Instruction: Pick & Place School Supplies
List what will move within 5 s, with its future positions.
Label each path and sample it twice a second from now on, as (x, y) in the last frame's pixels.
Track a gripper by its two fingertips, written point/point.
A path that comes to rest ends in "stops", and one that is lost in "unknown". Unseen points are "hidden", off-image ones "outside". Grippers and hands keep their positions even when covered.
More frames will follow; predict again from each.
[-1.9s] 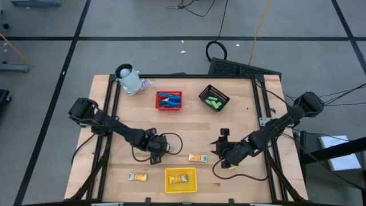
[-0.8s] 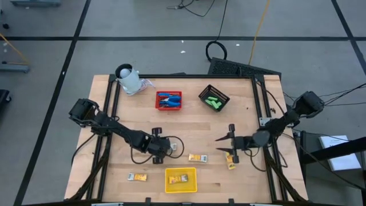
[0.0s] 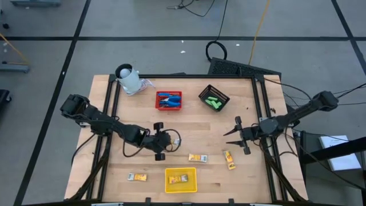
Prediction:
yellow glue stick packet: (172, 141) (174, 150) (178, 166) (182, 177) (183, 182) (184, 185) stops
robot's left gripper: (171, 139)/(171, 142) (173, 146)/(173, 149) (173, 163)/(172, 166) (179, 174)/(178, 177) (179, 178)/(178, 182) (181, 178)/(177, 188) (179, 145)/(178, 156) (164, 130)/(165, 140) stops
robot's right gripper: (226, 142)/(224, 135) (232, 135)/(230, 129) (232, 133)/(231, 127) (231, 132)/(231, 126) (231, 131)/(231, 125) (231, 131)/(231, 125) (225, 138)/(224, 132) (214, 151)/(212, 144) (200, 158)/(199, 151) stops

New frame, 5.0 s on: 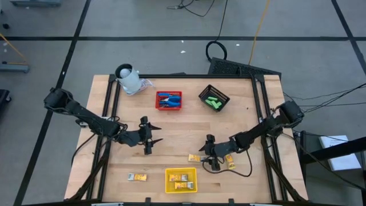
yellow glue stick packet: (197, 158) (198, 162) (197, 158) (191, 162) (184, 166) (180, 170) (180, 176) (181, 180) stops
robot's right gripper: (200, 161)/(199, 151) (201, 164)/(199, 155) (199, 160)/(199, 159) (198, 156)/(197, 155) (195, 150)/(195, 149) (182, 173)/(181, 172) (183, 180)/(182, 178) (185, 182)/(183, 175) (190, 161)/(190, 153) (213, 159)/(214, 151) (227, 166)/(229, 158)

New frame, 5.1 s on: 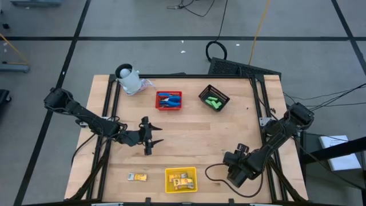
yellow glue stick packet: hidden hidden hidden hidden hidden hidden hidden hidden (211, 158) (199, 164) (187, 170)
robot's right gripper: (230, 165)/(232, 157) (228, 163)/(231, 156) (228, 163)/(231, 156) (225, 164)/(228, 158) (223, 167)/(226, 159) (226, 166)/(229, 157) (226, 163)/(228, 158) (222, 163)/(223, 160) (210, 160)/(210, 158) (197, 162)/(197, 160) (185, 173)/(185, 171)

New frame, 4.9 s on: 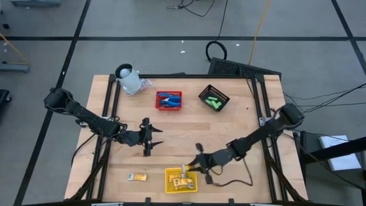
yellow glue stick packet: (189, 168) (181, 175) stops
robot's left gripper: (163, 132)/(163, 142) (163, 132)/(163, 141) (163, 131)/(163, 141) (158, 129)/(159, 139) (154, 127)/(155, 137) (154, 126)/(155, 136) (145, 133)/(145, 143) (140, 161)/(138, 170) (141, 173)/(140, 182) (141, 173)/(142, 182) (142, 175)/(142, 178)
robot's right gripper: (188, 169)/(187, 167) (181, 178)/(180, 176) (182, 181)/(179, 173) (209, 162)/(205, 153) (236, 140)/(234, 132) (227, 119)/(228, 112) (227, 117)/(227, 110) (226, 117)/(227, 110) (226, 116)/(227, 109) stops

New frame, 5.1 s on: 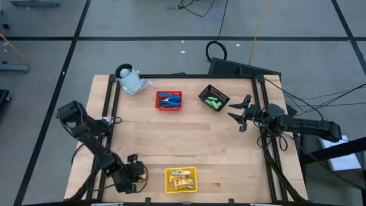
yellow glue stick packet: (137, 176) (147, 168) (157, 167) (167, 167) (177, 168) (184, 178) (184, 181) (181, 179) (179, 178) stops
robot's left gripper: (142, 175)/(142, 178) (151, 169)/(151, 171) (161, 165)/(160, 168) (182, 163)/(181, 165) (179, 167)/(178, 170) (186, 181)/(184, 184) (186, 180)/(185, 183) (183, 177)/(181, 184) (184, 175)/(179, 187) (159, 157)/(158, 162) (131, 151)/(131, 151)

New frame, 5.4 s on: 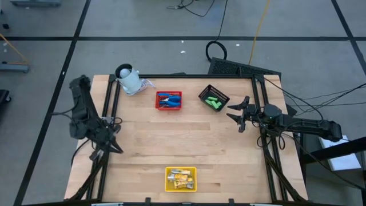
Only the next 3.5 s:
robot's left gripper: (123, 153)/(123, 154) (123, 156)/(122, 158) (135, 148)/(134, 150) (143, 136)/(143, 137) (145, 127)/(145, 128) stops
robot's right gripper: (226, 115)/(227, 109) (226, 114)/(227, 108) (227, 109)/(229, 103) (225, 114)/(226, 108) (224, 119)/(225, 112) (226, 128)/(225, 121) (228, 132)/(227, 124) (228, 132)/(227, 124)

